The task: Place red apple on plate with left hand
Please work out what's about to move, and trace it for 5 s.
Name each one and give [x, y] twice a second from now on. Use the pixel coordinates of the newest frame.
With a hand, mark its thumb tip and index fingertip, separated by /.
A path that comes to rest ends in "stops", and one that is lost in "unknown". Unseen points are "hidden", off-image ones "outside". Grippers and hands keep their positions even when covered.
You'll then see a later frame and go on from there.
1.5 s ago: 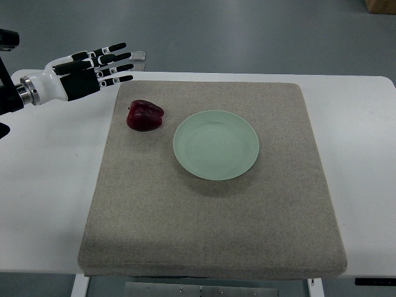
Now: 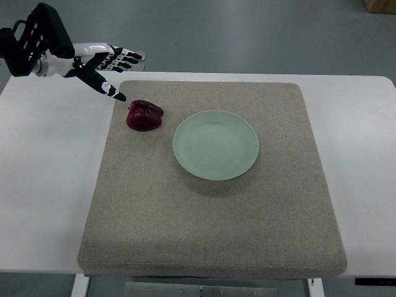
dark red apple: [145, 116] [145, 116] [145, 116] [144, 116] [142, 116] [144, 113] [170, 110] [204, 132] [212, 137] [207, 139] [207, 140]
black and white robot hand: [126, 100]/[142, 58] [131, 110]/[150, 70] [136, 121]/[159, 82] [139, 130]/[166, 94] [137, 132]/[161, 105] [139, 131]/[161, 110] [164, 129]/[188, 105] [196, 150]/[223, 127] [203, 156]/[230, 133] [199, 157]/[225, 135] [199, 158]/[225, 135]

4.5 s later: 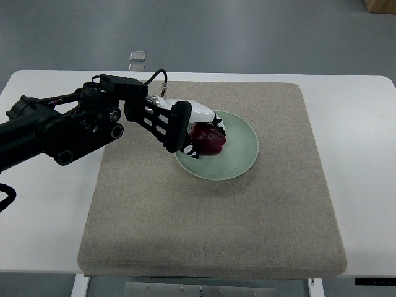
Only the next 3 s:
black and white robot hand: [199, 157]/[225, 135] [199, 158]/[225, 135] [198, 155]/[231, 126] [191, 140]/[226, 103] [169, 96]/[182, 51] [141, 62]/[138, 27] [120, 47]/[118, 24]

